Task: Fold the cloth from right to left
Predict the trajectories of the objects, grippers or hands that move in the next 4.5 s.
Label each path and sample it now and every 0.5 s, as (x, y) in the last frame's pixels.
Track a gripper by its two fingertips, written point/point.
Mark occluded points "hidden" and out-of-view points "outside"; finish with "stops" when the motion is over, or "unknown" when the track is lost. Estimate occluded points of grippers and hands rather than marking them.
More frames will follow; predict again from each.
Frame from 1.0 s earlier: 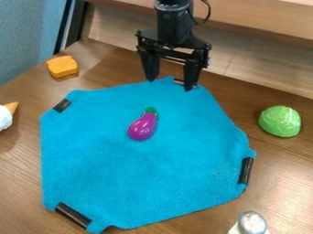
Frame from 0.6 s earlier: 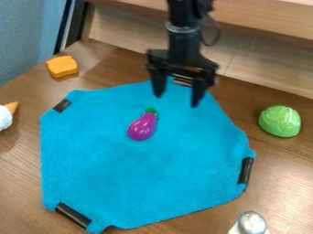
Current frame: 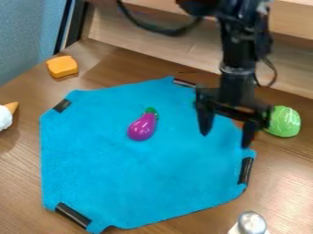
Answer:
blue cloth: (141, 153) (141, 153) (142, 153) (141, 152) (139, 151) (127, 146) (117, 138) (111, 143) stops
purple toy eggplant: (143, 125) (143, 125) (144, 126) (149, 127) (155, 129) hidden hidden hidden hidden hidden
black robot gripper: (204, 135)/(245, 148) (226, 157)/(270, 171) (229, 171)/(260, 182) (232, 156)/(247, 161) (232, 128)/(239, 129) (166, 103)/(172, 102) (102, 95)/(108, 94) (86, 96)/(97, 96) (95, 96)/(122, 98) (127, 88)/(161, 93)

